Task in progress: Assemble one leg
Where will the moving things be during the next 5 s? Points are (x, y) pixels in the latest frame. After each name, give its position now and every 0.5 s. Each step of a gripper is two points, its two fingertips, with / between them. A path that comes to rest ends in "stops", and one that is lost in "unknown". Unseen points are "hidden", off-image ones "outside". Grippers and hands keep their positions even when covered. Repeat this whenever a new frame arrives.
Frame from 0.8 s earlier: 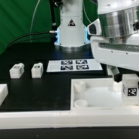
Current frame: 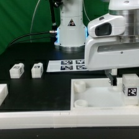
gripper: (117, 85)/outside (123, 85)/outside (124, 85)/(137, 84) (124, 84)/(138, 84) (127, 82)/(138, 86) (131, 81)/(138, 87) (128, 80)/outside (121, 84)/outside (120, 84)/outside (120, 86)/outside (124, 85)/outside

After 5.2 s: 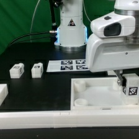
gripper: (125, 85)/(138, 84) (125, 84)/(138, 84) (125, 83)/(138, 86) (128, 82)/(135, 88) (130, 82)/(133, 88) (128, 79)/(136, 91) (121, 80)/outside (116, 84)/outside (115, 86)/outside (123, 86)/(137, 86) (123, 86)/(137, 86)

